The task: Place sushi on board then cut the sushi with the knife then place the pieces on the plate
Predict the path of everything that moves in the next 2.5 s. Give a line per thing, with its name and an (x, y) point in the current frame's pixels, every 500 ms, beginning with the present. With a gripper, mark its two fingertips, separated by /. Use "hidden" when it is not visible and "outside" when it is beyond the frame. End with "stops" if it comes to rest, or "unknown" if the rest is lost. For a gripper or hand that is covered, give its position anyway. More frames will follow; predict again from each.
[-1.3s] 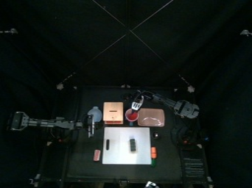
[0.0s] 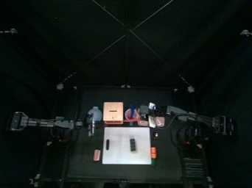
red plastic knife: (133, 120) (132, 129) (132, 133) (131, 134) stops
left gripper: (107, 124)/(107, 126) (108, 125)/(108, 127) (113, 127)/(112, 134) (118, 128)/(117, 139) (121, 129)/(121, 139) (122, 129)/(122, 137)
right gripper: (137, 119)/(137, 120) (138, 128)/(138, 129) (138, 131)/(138, 133) (137, 133)/(137, 134) stops

